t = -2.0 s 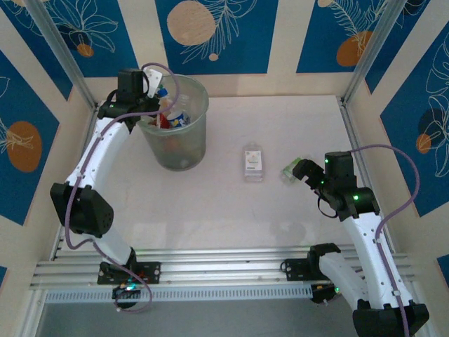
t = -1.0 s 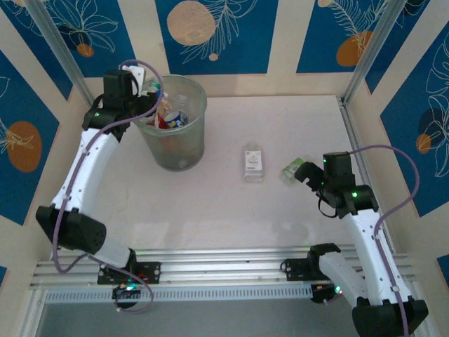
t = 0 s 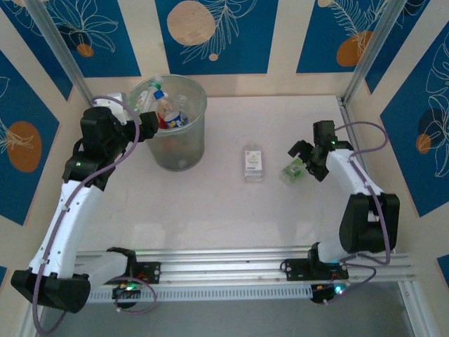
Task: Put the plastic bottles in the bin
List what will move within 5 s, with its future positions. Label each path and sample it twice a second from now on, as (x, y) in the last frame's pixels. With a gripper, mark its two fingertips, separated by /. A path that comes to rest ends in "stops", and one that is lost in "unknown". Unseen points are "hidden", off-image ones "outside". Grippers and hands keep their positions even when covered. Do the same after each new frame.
green-label plastic bottle: (295, 169) (295, 169) (295, 169) (295, 168) (287, 148) (274, 137) (253, 139) (235, 119) (217, 99) (200, 86) (188, 98)
left gripper: (124, 124)/(154, 118) (124, 124)/(154, 118) (124, 123)/(155, 118) (126, 122)/(156, 117) (144, 111)/(170, 113) (177, 104)/(198, 113) (233, 105)/(249, 117) (217, 90)/(234, 100) (202, 74)/(219, 83) (187, 65)/(205, 72) (177, 80)/(194, 86)
right gripper: (291, 155)/(314, 177) (285, 157)/(307, 177) (284, 160)/(304, 177) (284, 167)/(297, 179) (277, 154)/(293, 160) (265, 149)/(284, 148) (247, 153)/(267, 145) (246, 152)/(269, 144) (245, 152)/(270, 143) (245, 151)/(272, 142) (249, 152)/(277, 145)

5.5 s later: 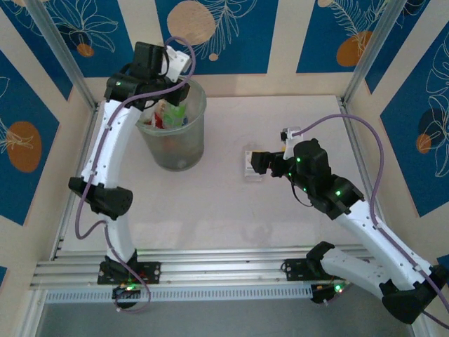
green-label plastic bottle: (176, 110) (184, 116) stops
left gripper: (167, 95)/(182, 100) (166, 100)/(189, 107) (164, 98)/(187, 104) (166, 100)/(190, 105) (170, 103)/(194, 109) (173, 107)/(189, 114) (173, 107)/(191, 112) (161, 100)/(186, 104) (160, 105)/(186, 109) stops
right gripper: (253, 152)/(282, 147) (253, 152)/(282, 147) (253, 152)/(282, 147) (254, 152)/(282, 147) (254, 152)/(283, 147) (254, 152)/(283, 147) (252, 151)/(280, 153) (246, 159)/(275, 162) (241, 165)/(271, 168) (240, 166)/(269, 168) (241, 166)/(265, 168)

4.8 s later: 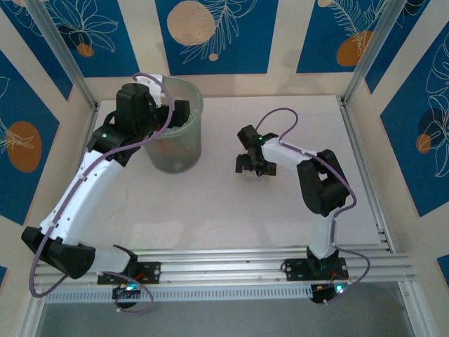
clear square bottle with white label: (253, 162) (253, 157) (248, 141) (232, 136) (229, 134) (231, 130) (232, 128) (218, 116) (189, 92) (171, 83) (174, 92)
left gripper: (160, 107)/(186, 110) (161, 106)/(186, 109) (182, 99)/(205, 104) (204, 101)/(223, 112) (211, 109)/(228, 119) (216, 115)/(231, 125) (219, 118)/(232, 127) (205, 108)/(217, 115) (177, 90)/(190, 89) (160, 85)/(174, 76) (163, 93)/(177, 82)
right gripper: (240, 166)/(267, 168) (243, 163)/(264, 165) (238, 154)/(258, 152) (225, 156)/(244, 148) (223, 154)/(242, 145) (223, 150)/(242, 142) (223, 147)/(244, 140) (222, 144)/(247, 137) (231, 145)/(256, 139) (238, 146)/(263, 140) (239, 146)/(265, 140)

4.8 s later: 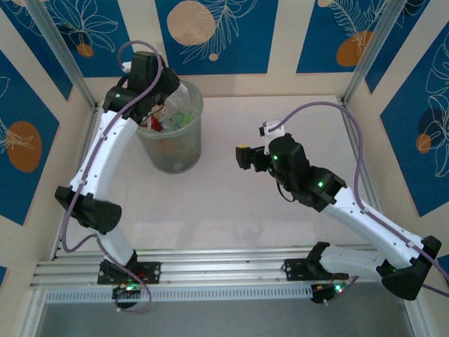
left gripper: (162, 92)/(176, 82) (163, 94)/(178, 81) (154, 100)/(179, 79) (152, 94)/(178, 74) (155, 85)/(180, 69) (153, 82)/(179, 67) (145, 83)/(171, 67) (124, 88)/(148, 72) (111, 103)/(131, 88) (120, 108)/(138, 91) (127, 109)/(144, 92)
right gripper: (239, 146)/(265, 140) (239, 146)/(265, 140) (238, 147)/(263, 140) (235, 143)/(260, 137) (228, 135)/(253, 129) (205, 108)/(227, 99) (181, 91)/(202, 80) (176, 90)/(195, 78) (175, 92)/(193, 80) (177, 93)/(194, 81) (183, 93)/(199, 80)

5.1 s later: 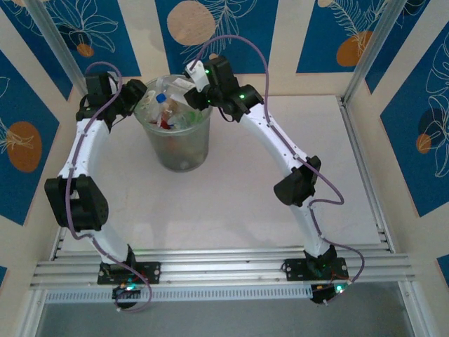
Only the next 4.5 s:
left gripper: (128, 110)/(145, 92) (127, 114)/(143, 93) (122, 126)/(141, 110) (113, 145)/(137, 141) (120, 158)/(145, 157) (133, 156)/(156, 156) (139, 162)/(162, 165) stops
right gripper: (184, 93)/(200, 80) (186, 89)/(205, 78) (212, 108)/(233, 99) (258, 145)/(282, 140) (285, 160)/(308, 159) (284, 159)/(307, 158) (282, 161)/(305, 159) (281, 159)/(304, 158) stops

